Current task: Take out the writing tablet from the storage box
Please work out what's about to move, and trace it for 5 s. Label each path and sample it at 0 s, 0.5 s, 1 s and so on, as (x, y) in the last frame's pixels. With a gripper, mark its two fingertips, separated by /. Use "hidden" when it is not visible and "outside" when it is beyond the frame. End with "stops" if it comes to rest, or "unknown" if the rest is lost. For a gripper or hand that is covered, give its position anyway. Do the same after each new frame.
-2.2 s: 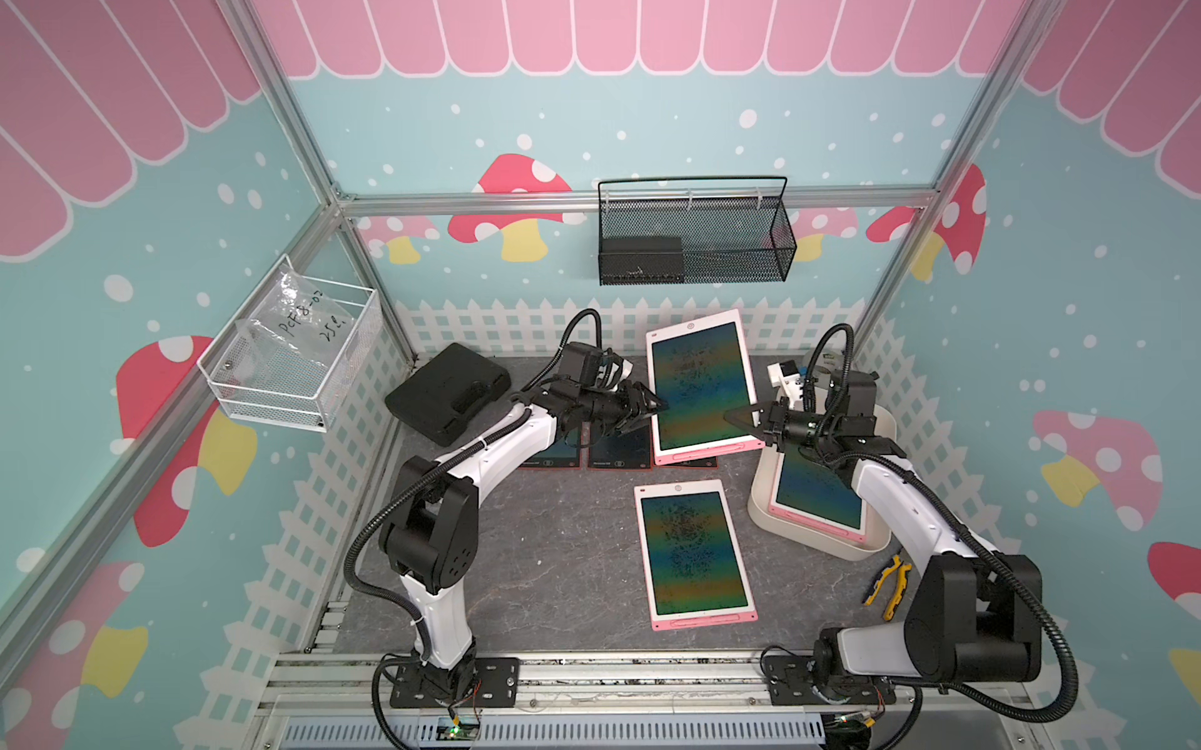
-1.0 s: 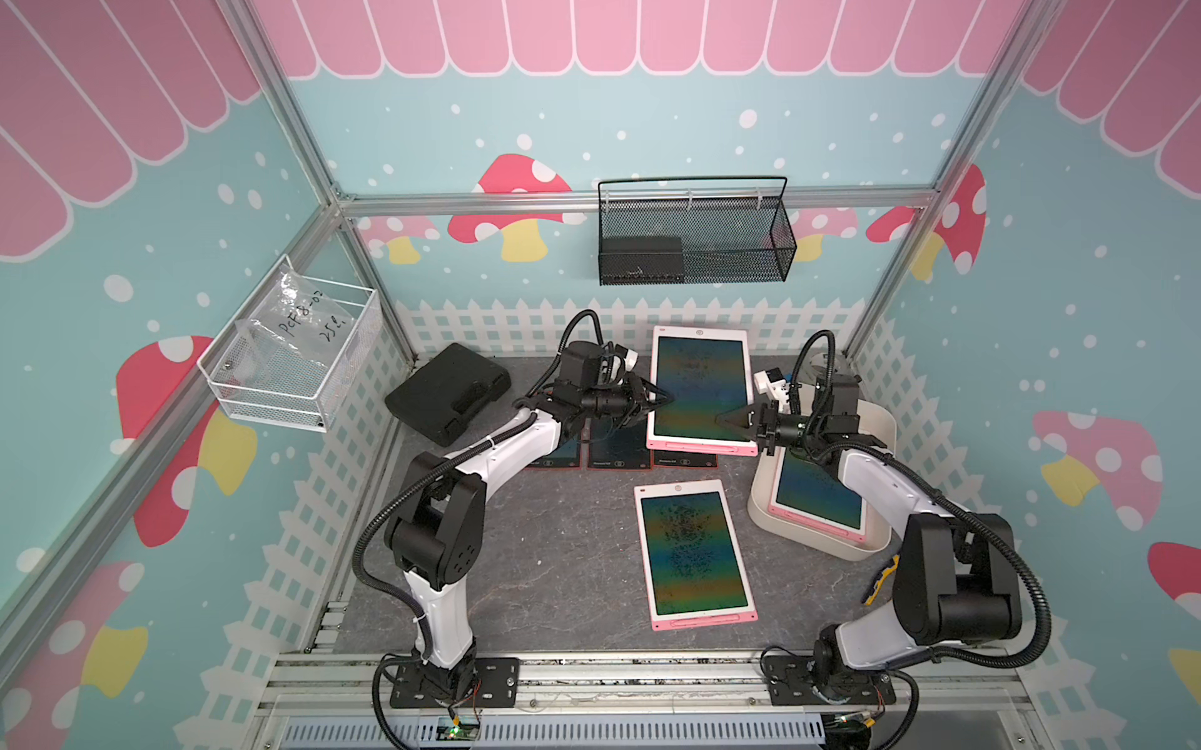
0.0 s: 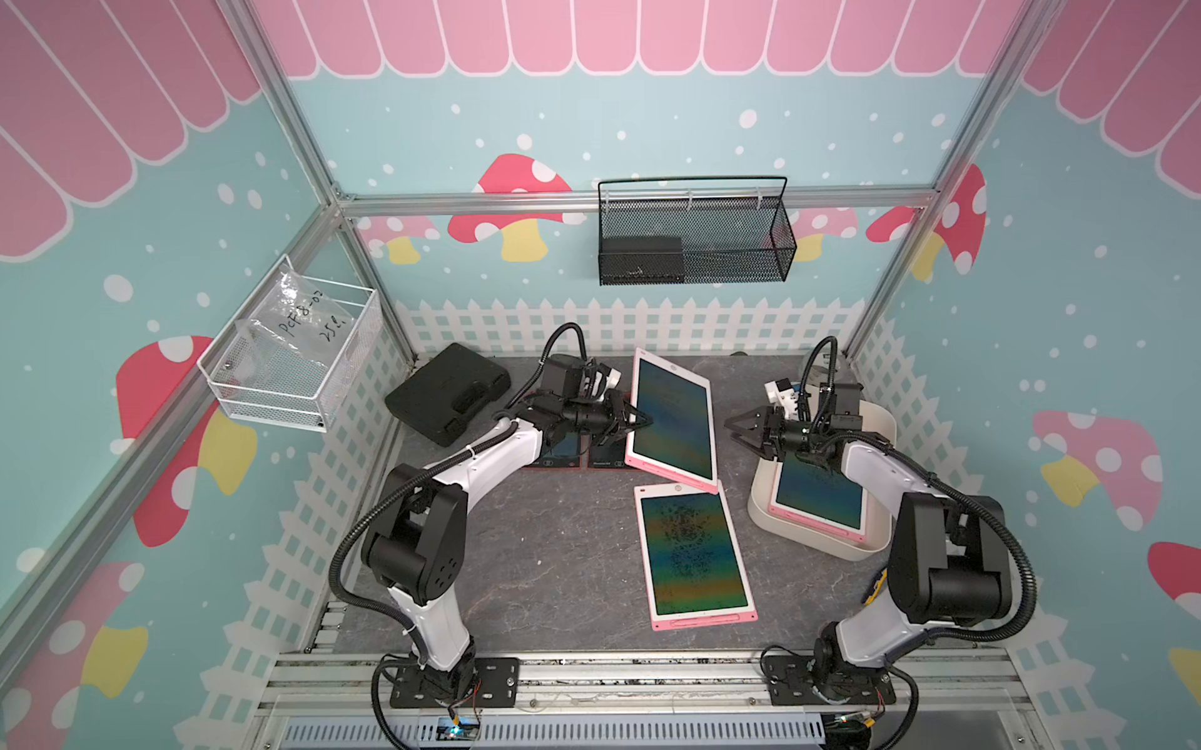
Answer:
pink writing tablet: (672, 418) (621, 477) (595, 509) (589, 521) (590, 527) (593, 531) (597, 534) (593, 544) stops
robot's left gripper: (651, 423)/(652, 422) (598, 478)/(599, 477) (571, 516)/(572, 516) (567, 529)/(568, 528) (568, 539)/(569, 538) (569, 544)/(571, 543) (573, 551)/(575, 549) (561, 569)/(571, 562) (553, 578)/(568, 568) (547, 584)/(565, 572) (548, 575)/(570, 562)

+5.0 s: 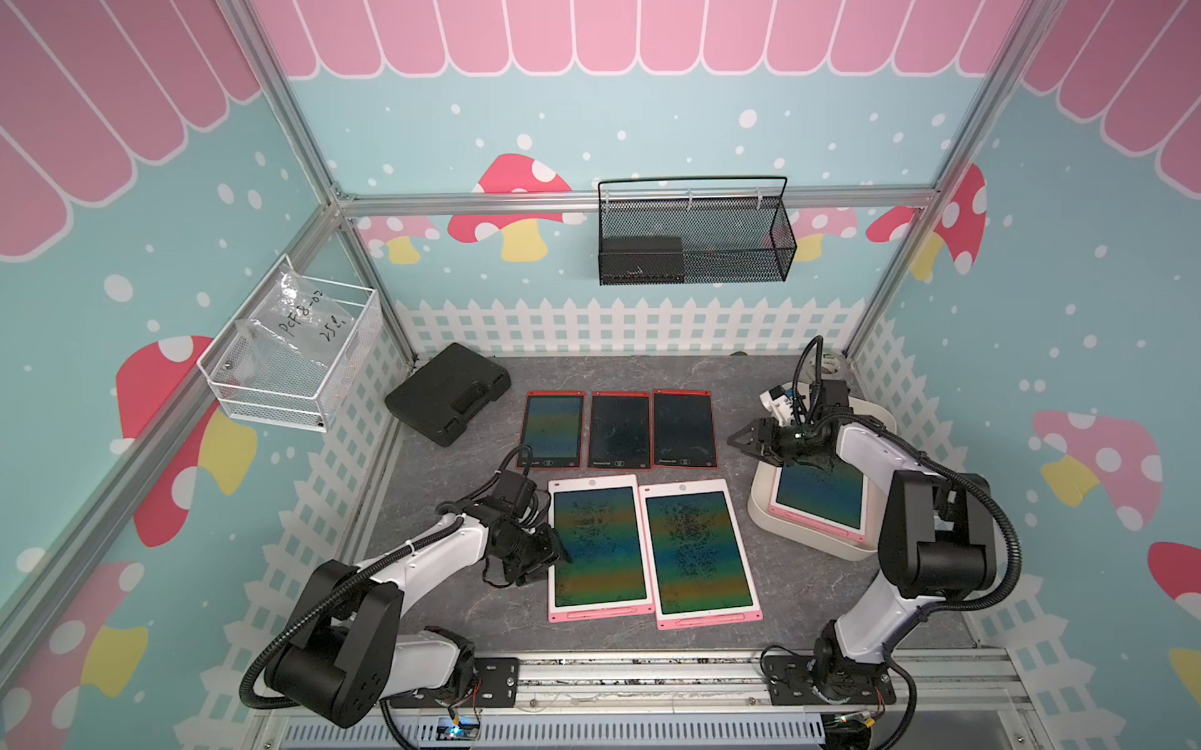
robot's left gripper: (548, 575)/(570, 562) (533, 554)/(559, 538) (603, 461)/(631, 453) (691, 443)/(718, 439) (706, 452)/(731, 449) (715, 457)/(740, 453) (722, 463)/(746, 458) (724, 464)/(748, 458) (725, 463)/(749, 458) (727, 462)/(751, 456) (730, 452)/(752, 447)
robot's right gripper: (729, 441)/(741, 450) (731, 436)/(743, 444) (796, 425)/(812, 437) (834, 458)/(861, 473) (850, 471)/(881, 486) (846, 477)/(877, 492) (840, 485)/(870, 499) (839, 480)/(869, 492) (846, 485)/(878, 496) (830, 474)/(860, 486) (825, 469)/(852, 480)

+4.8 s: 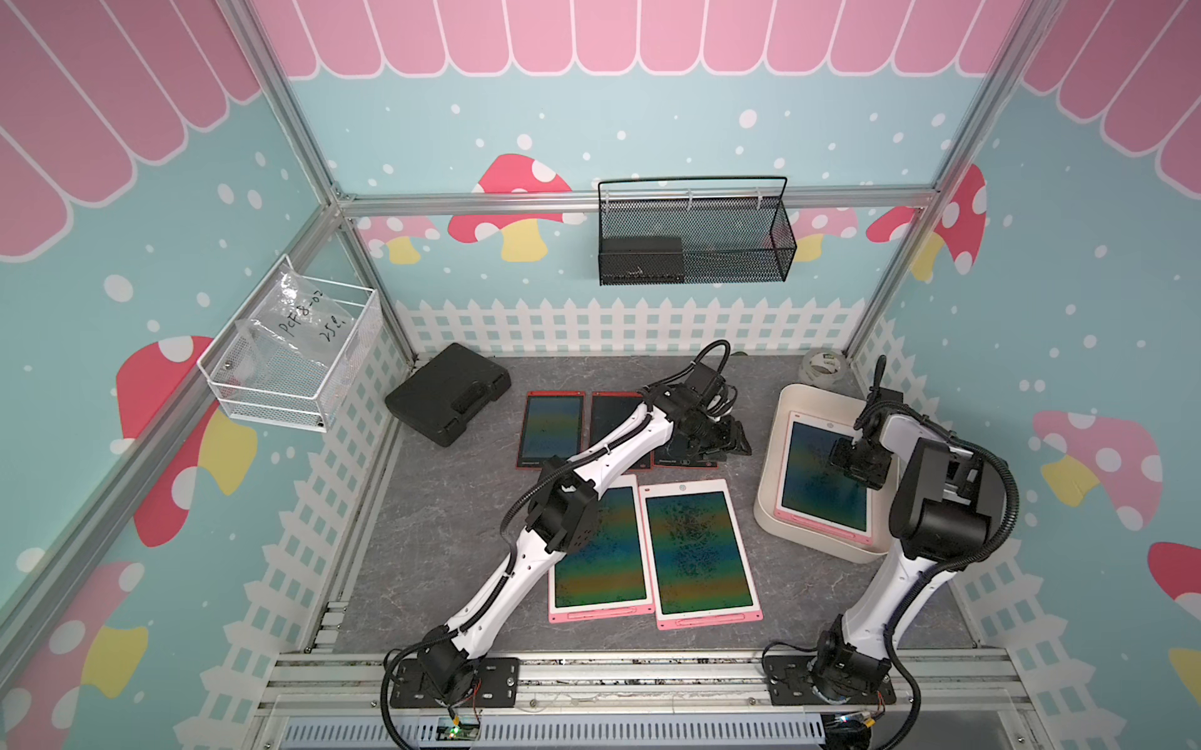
pink writing tablet: (826, 476) (826, 476) (826, 476) (826, 476) (824, 476) (822, 475) (821, 470) (820, 464) (810, 460) (805, 461) (801, 469)
white storage box: (828, 472) (828, 472) (828, 472) (828, 472) (826, 472) (823, 471) (819, 466) (815, 460) (813, 453) (813, 456) (818, 465)
robot's left gripper: (727, 458)/(750, 453) (730, 451)/(753, 445) (733, 450)/(755, 445) (754, 463)/(777, 459) (749, 485)/(769, 483) (749, 483)/(759, 481) (745, 482)/(751, 480) stops
robot's right gripper: (829, 473)/(857, 484) (813, 464)/(840, 476) (806, 466)/(834, 478) (836, 470)/(868, 482) (844, 473)/(876, 486) (843, 475)/(876, 489) (843, 479)/(876, 492) (841, 444)/(877, 456) (837, 426)/(874, 434) (822, 455)/(858, 463) (819, 473)/(853, 483)

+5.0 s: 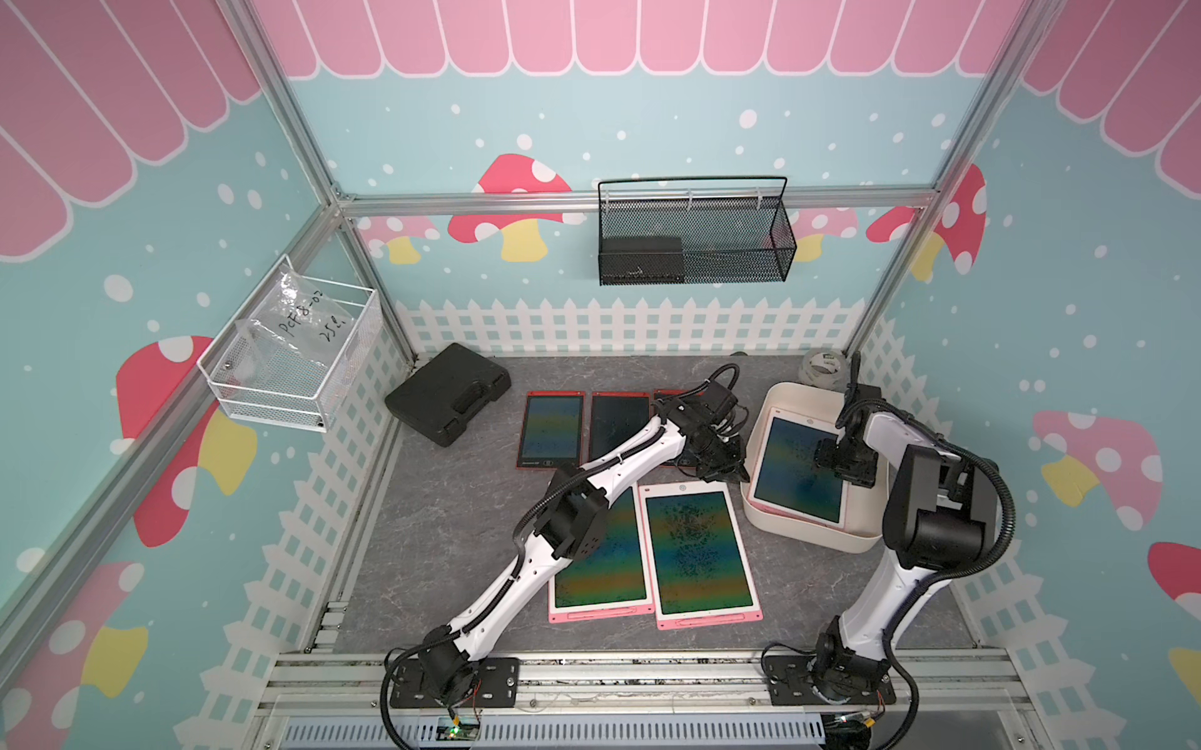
pink writing tablet: (801, 469) (801, 471) (795, 463) (790, 456) (788, 449) (789, 442) (790, 436) (798, 432) (807, 420) (785, 409) (741, 401)
white storage box: (818, 465) (818, 469) (813, 459) (808, 451) (805, 446) (805, 441) (807, 437) (808, 450) stops
robot's left gripper: (744, 481)/(746, 480) (747, 481)/(749, 480) (745, 481)/(748, 481) (740, 480)/(743, 479) (738, 481)/(741, 479) (742, 481)/(744, 480) (745, 479)/(747, 478) (739, 464)/(748, 460) (731, 426)/(740, 421) (703, 401)/(715, 395) (671, 410)/(683, 403)
robot's right gripper: (819, 473)/(853, 483) (815, 473)/(847, 485) (812, 464)/(838, 477) (813, 454)/(834, 464) (817, 444)/(833, 451) (803, 448)/(814, 455) (807, 450)/(812, 453) (813, 447)/(814, 447) (829, 437)/(830, 438) (827, 413)/(828, 414) (763, 396)/(763, 397)

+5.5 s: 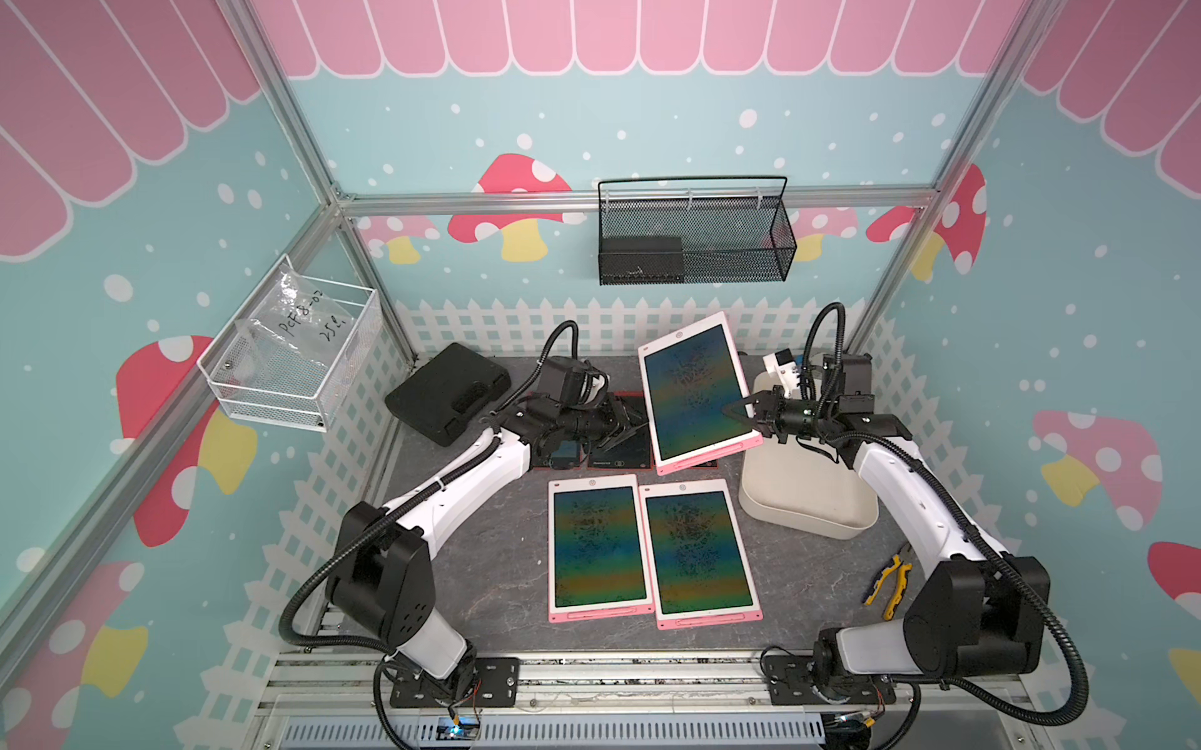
pink writing tablet: (698, 392) (670, 398) (649, 401) (635, 404) (627, 406) (622, 411) (589, 435) (533, 478) (513, 516) (507, 522) (503, 517)
robot's left gripper: (634, 430)/(646, 420) (611, 439)/(623, 427) (598, 442)/(609, 428) (598, 436)/(607, 422) (597, 429)/(599, 423) (594, 422)/(595, 420) (570, 440)/(570, 439) (508, 480)/(509, 478) (489, 525)/(489, 523) (476, 526)/(477, 525) (473, 519)/(475, 518)
robot's right gripper: (723, 409)/(724, 410) (697, 415)/(697, 416) (679, 415)/(680, 416) (662, 417)/(662, 417) (654, 416)/(657, 422) (649, 421)/(652, 429) (643, 428)/(649, 441) (649, 421)/(658, 430) (643, 427)/(654, 434) (612, 448)/(624, 451) (596, 459)/(607, 460)

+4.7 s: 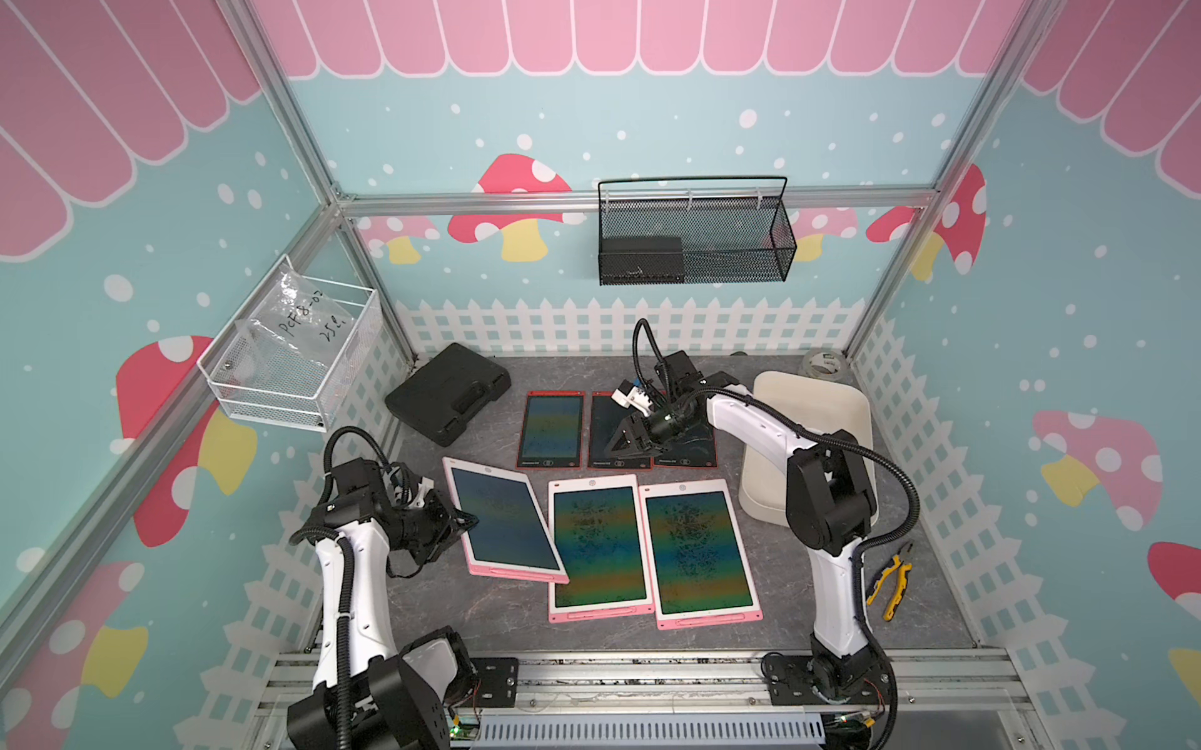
pink writing tablet: (503, 519) (503, 516) (500, 508) (499, 501) (482, 499) (478, 495) (478, 504) (479, 508) stops
robot's left gripper: (475, 523)/(476, 522) (473, 518)/(474, 517) (470, 510)/(472, 508) (465, 501)/(466, 500) (448, 507)/(451, 502) (443, 505)/(447, 499) (436, 517)/(444, 507) (434, 519)/(442, 508) (427, 531)/(437, 520) (417, 525)/(427, 513) (416, 522)/(426, 510)
robot's right gripper: (606, 454)/(617, 456) (591, 467)/(602, 468) (582, 482)/(594, 482) (580, 478)/(591, 478) (568, 484)/(577, 485) (556, 500)/(564, 500) (554, 503)/(561, 503) (554, 504)/(562, 503) (547, 487)/(558, 483) (526, 503)/(542, 496) (519, 504)/(537, 497)

